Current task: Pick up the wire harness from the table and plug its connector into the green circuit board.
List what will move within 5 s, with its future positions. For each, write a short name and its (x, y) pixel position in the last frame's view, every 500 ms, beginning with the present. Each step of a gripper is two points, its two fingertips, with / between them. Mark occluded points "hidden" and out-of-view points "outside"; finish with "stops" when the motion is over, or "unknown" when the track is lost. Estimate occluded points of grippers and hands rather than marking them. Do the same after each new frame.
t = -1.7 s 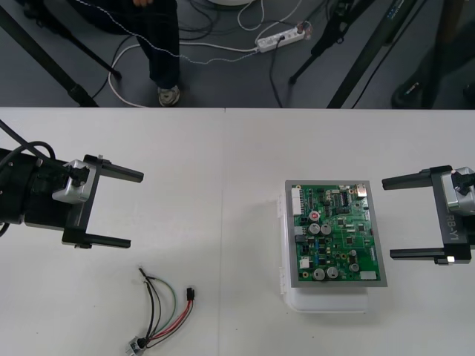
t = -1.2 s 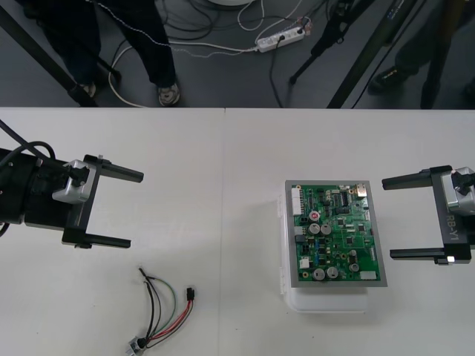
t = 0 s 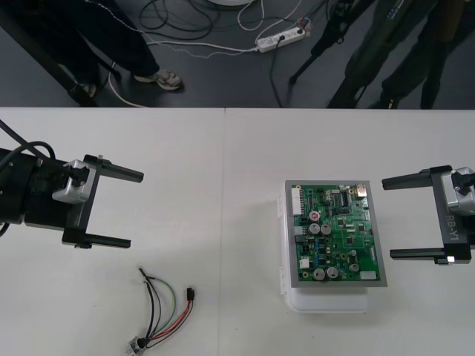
robot's left gripper: (126, 244)/(139, 186) (126, 244)/(139, 186) (126, 244)/(139, 186) (126, 244)/(139, 186) (133, 247)/(144, 190) (123, 252)/(136, 195) (107, 312)/(120, 249) (101, 340)/(104, 275) outside/(90, 299) outside/(98, 327) outside/(100, 331)
robot's right gripper: (388, 246)/(381, 186) (388, 246)/(381, 186) (388, 246)/(381, 186) (388, 246)/(381, 186) (385, 255)/(377, 195) (385, 256)/(376, 194) (389, 253)/(378, 187) (377, 249)/(367, 179) (371, 231)/(363, 167) (368, 207)/(366, 144) (358, 196)/(357, 138)

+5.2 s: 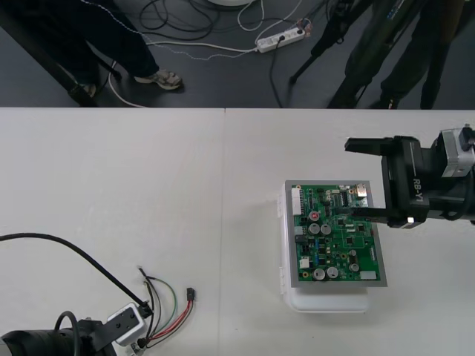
wire harness: (160, 316) (160, 316) (160, 316) (160, 316) (160, 316) (160, 316) (160, 316) (160, 316) (162, 317) (165, 316) (169, 299)
robot's left gripper: outside/(104, 340) outside/(108, 335) outside/(111, 327) outside/(123, 329) outside/(123, 330) outside/(129, 338) outside/(126, 335) outside/(123, 337) outside/(129, 349) outside/(129, 348) (140, 340)/(134, 327)
robot's right gripper: (349, 204)/(346, 144) (338, 215)/(331, 154) (333, 224)/(323, 160) (332, 225)/(323, 160) stops

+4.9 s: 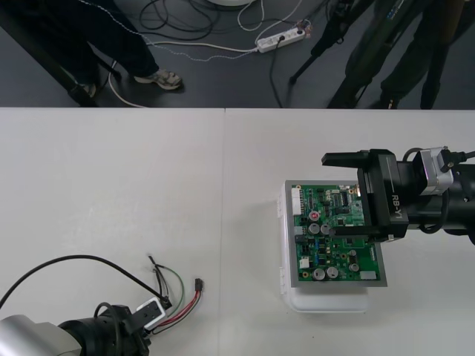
wire harness: (169, 303) (167, 283) (165, 264) (176, 236) (186, 208) (207, 188) (231, 174) (253, 183) (277, 219) (301, 259) (315, 271)
robot's left gripper: (139, 346)/(133, 332) (140, 321)/(133, 308) (136, 303)/(129, 290) (128, 273)/(123, 260) (150, 244)/(147, 230) (173, 229)/(172, 214) (188, 218)/(190, 203) (205, 236)/(212, 221) (216, 272)/(228, 255) (228, 328)/(244, 309) (236, 336)/(252, 316)
robot's right gripper: (330, 223)/(323, 160) (330, 221)/(323, 158) (331, 219)/(324, 156) (331, 218)/(325, 155) (331, 218)/(325, 155) (331, 218)/(325, 155) (333, 217)/(327, 153) (333, 216)/(327, 153) (335, 215)/(329, 151) (356, 215)/(348, 149) (374, 216)/(366, 151)

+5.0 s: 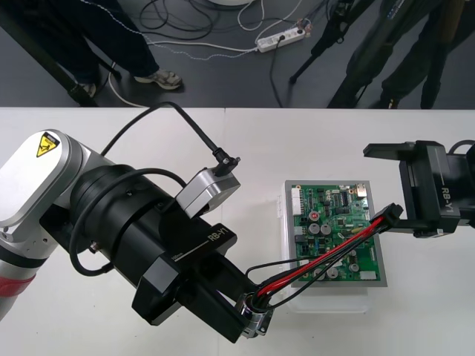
robot's right gripper: (374, 216)/(366, 151) (398, 214)/(389, 145) (410, 215)/(391, 143) (412, 233)/(375, 155) (397, 258)/(349, 172) (403, 259)/(341, 171) (424, 254)/(350, 160) (424, 261)/(342, 170) (435, 258)/(350, 165) (442, 256)/(355, 163) (401, 216)/(387, 201)

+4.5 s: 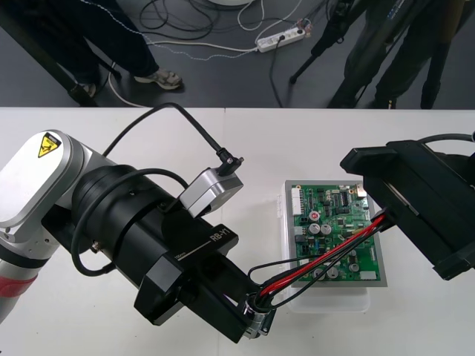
wire harness: (316, 271) (314, 270) (312, 268) (310, 265) (309, 257) (316, 246) (338, 215) (354, 194) (340, 196) (322, 197) (302, 197)
robot's left gripper: (238, 336)/(254, 316) (239, 336)/(254, 316) (239, 336)/(254, 316) (225, 354)/(264, 304) outside/(266, 301) (208, 302)/(248, 250) (184, 260)/(216, 214) (179, 279)/(204, 224) (194, 271)/(210, 199) (206, 240)/(213, 172) (241, 227)/(243, 154)
robot's right gripper: (442, 256)/(355, 163) (401, 216)/(387, 201) (397, 214)/(388, 205) (395, 215)/(387, 205) (395, 215)/(387, 205) (397, 212)/(388, 202) (419, 179)/(411, 171) (416, 164)/(411, 156) (392, 174)/(390, 166) (352, 183)/(351, 174) (324, 162)/(325, 154)

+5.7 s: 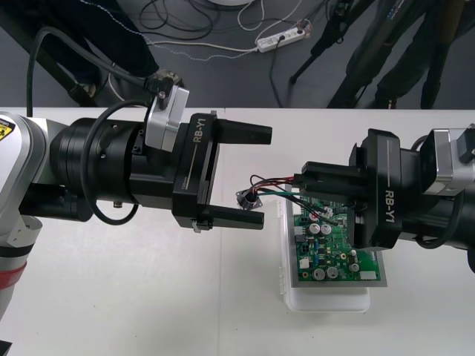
wire harness: (284, 196) (269, 203) (269, 207) (269, 207) (270, 208) (271, 207) (273, 207) (275, 211) stops
robot's left gripper: (259, 222)/(268, 147) (252, 228)/(264, 157) (253, 233)/(267, 158) (253, 233)/(267, 157) (255, 229)/(269, 153) (259, 204)/(265, 173) (264, 189)/(265, 185) stops
robot's right gripper: (302, 179)/(302, 170) (289, 182)/(290, 174) (291, 185)/(291, 176) stops

